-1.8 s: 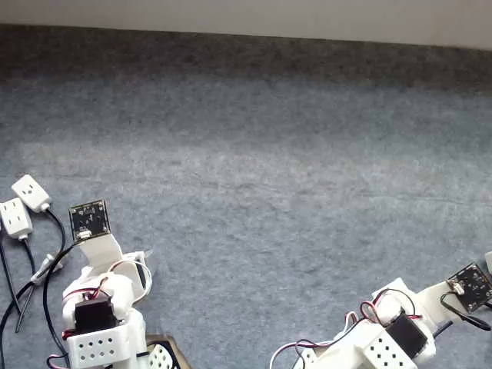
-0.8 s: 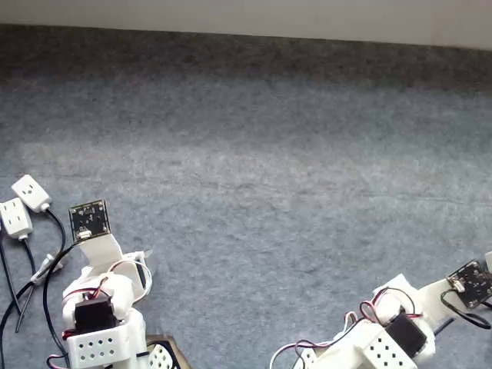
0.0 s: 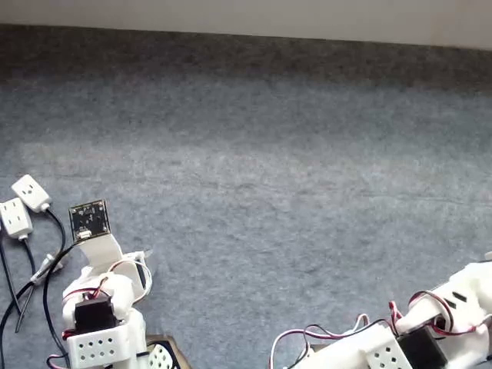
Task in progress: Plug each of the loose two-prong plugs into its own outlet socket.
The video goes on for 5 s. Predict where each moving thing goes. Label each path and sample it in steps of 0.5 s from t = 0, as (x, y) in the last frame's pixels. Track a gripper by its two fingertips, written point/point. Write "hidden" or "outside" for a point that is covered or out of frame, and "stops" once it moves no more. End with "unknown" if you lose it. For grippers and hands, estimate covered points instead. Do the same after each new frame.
white outlet socket with black cord: (490, 262) hidden hidden hidden hidden hidden hidden (380, 163) (307, 162) stops
right gripper: (483, 274)/(490, 311) outside outside outside outside outside (455, 218)/(489, 240) (367, 157)/(392, 166) (290, 164)/(320, 168) (315, 134)/(352, 142) (391, 139)/(428, 152)

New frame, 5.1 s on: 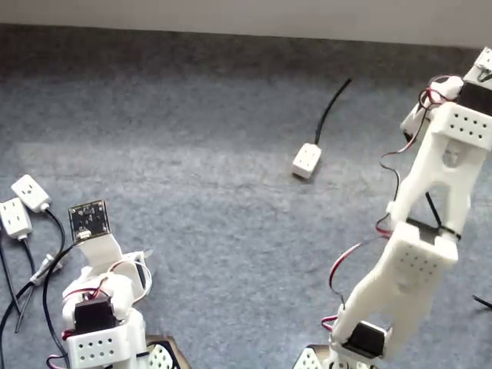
white two-prong plug with black cord: (45, 271) (45, 271) (45, 271) hidden (45, 271) (45, 271) (45, 271) (45, 271) (45, 271) (52, 241) (60, 212)
left gripper: (114, 268)/(121, 266) (114, 268)/(121, 266) (116, 267)/(126, 265) (25, 239)/(68, 229) (4, 244)/(32, 248) (21, 255)/(45, 264) (31, 261)/(53, 275) (35, 262)/(54, 275) (42, 264)/(51, 274) (48, 236)/(57, 245) (55, 208)/(64, 216)
right gripper: (408, 142)/(446, 156) (386, 174)/(424, 184) (350, 229)/(386, 243) (344, 241)/(375, 255) stops

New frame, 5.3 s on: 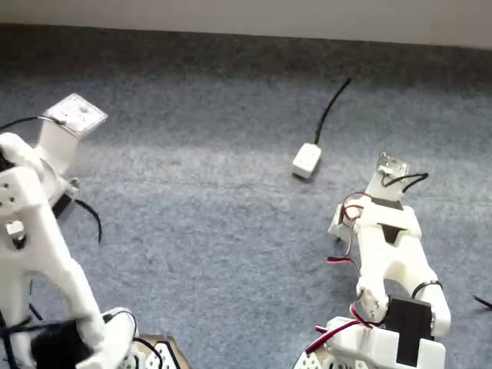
white two-prong plug with black cord: (64, 194) (146, 203) (229, 212) (237, 213) (244, 214) (251, 215) (251, 215) (249, 219) stops
left gripper: (59, 191)/(68, 199) (143, 198)/(153, 206) (227, 205)/(238, 213) (234, 205)/(245, 215) (242, 205)/(252, 218) (249, 205)/(258, 220) stops
right gripper: (344, 241)/(375, 255) (344, 241)/(375, 255) (344, 241)/(375, 255) (313, 234)/(358, 232) (282, 226)/(340, 208) (251, 218)/(323, 184) (243, 223)/(316, 188) (258, 200)/(326, 171) (264, 190)/(328, 167) (264, 188)/(324, 173) (265, 188)/(324, 173)

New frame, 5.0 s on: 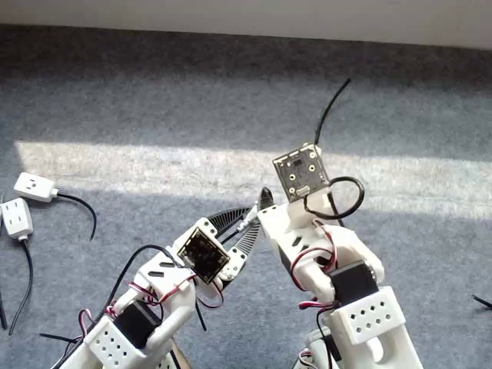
white outlet socket with black cord: (307, 159) (307, 159) (307, 159) (307, 159) (307, 159) (307, 159) (307, 159) (307, 159) (307, 159) (305, 161) (295, 168)
white two-prong plug with black cord: (247, 220) (248, 221) (249, 221) (250, 221) (252, 217) (239, 205) (220, 191) hidden hidden hidden hidden
left gripper: (251, 208)/(259, 218) (251, 210)/(259, 220) (252, 211)/(261, 221) (252, 212)/(261, 221) (253, 209)/(262, 217) (238, 197)/(249, 204) (219, 183)/(230, 190) (216, 185)/(226, 191) (213, 187)/(223, 193) stops
right gripper: (265, 188)/(324, 173) (266, 189)/(324, 177) (268, 191)/(324, 179) (267, 193)/(323, 182) (286, 179)/(346, 168) (323, 192)/(379, 194) (352, 218)/(399, 235) (331, 194)/(376, 208) (310, 169)/(352, 182) (292, 151)/(331, 162) (289, 154)/(319, 162)

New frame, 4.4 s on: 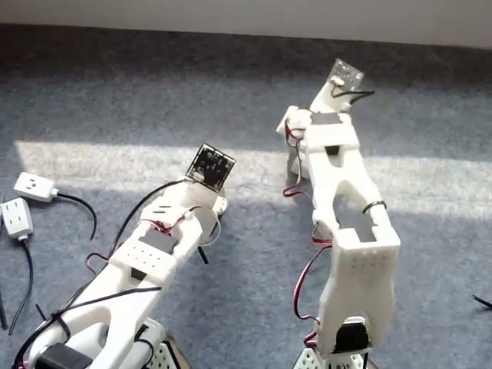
white outlet socket with black cord: (307, 159) (297, 167) (286, 174) (275, 184) (265, 202) (263, 205) stops
white two-prong plug with black cord: hidden hidden hidden hidden hidden hidden hidden (215, 182) (212, 179) (240, 162) (224, 162)
left gripper: (211, 188)/(220, 194) (210, 188)/(220, 193) (210, 188)/(219, 193) (210, 188)/(219, 193) (209, 190)/(218, 195) (211, 184)/(220, 189) (211, 180)/(220, 184) (211, 177)/(220, 180) (209, 176)/(221, 174) (239, 157)/(251, 159) (223, 157)/(235, 159)
right gripper: (293, 150)/(334, 161) (290, 153)/(321, 162) (286, 157)/(309, 163) (281, 163)/(297, 166) (269, 181)/(286, 182) (299, 169)/(338, 182) (321, 174)/(365, 191) (339, 187)/(381, 203) (343, 189)/(384, 205) (343, 189)/(384, 205) (324, 184)/(368, 196)

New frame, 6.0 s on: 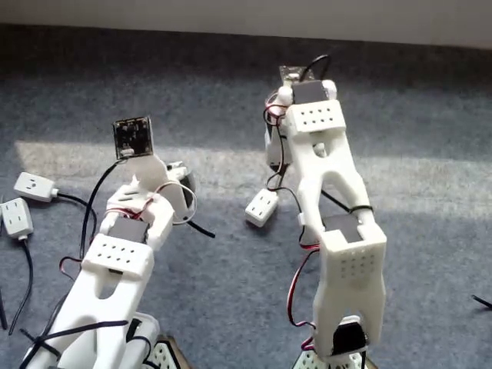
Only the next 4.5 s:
white outlet socket with black cord: (263, 205) (263, 205) (263, 205) (262, 205) (260, 202) (258, 200) (257, 197) (256, 193) (256, 190) (256, 189)
white two-prong plug with black cord: (172, 168) (167, 165) (158, 164) (158, 164) (158, 163) (158, 163) (158, 163) (158, 163) (158, 163) hidden
left gripper: (168, 166)/(179, 167) (162, 164)/(173, 165) (154, 163)/(165, 163) (154, 163)/(165, 163) (154, 163)/(165, 163) (154, 162)/(165, 162) (154, 162)/(165, 162) (154, 162)/(165, 162) (154, 162)/(165, 162) (148, 165)/(157, 161)
right gripper: (277, 172)/(327, 171) (261, 188)/(310, 187) (246, 202)/(299, 202) (244, 199)/(293, 203) (243, 200)/(283, 204) (242, 201)/(273, 206) (243, 198)/(268, 205) (245, 192)/(267, 203) (248, 186)/(266, 200) (314, 169)/(344, 208)

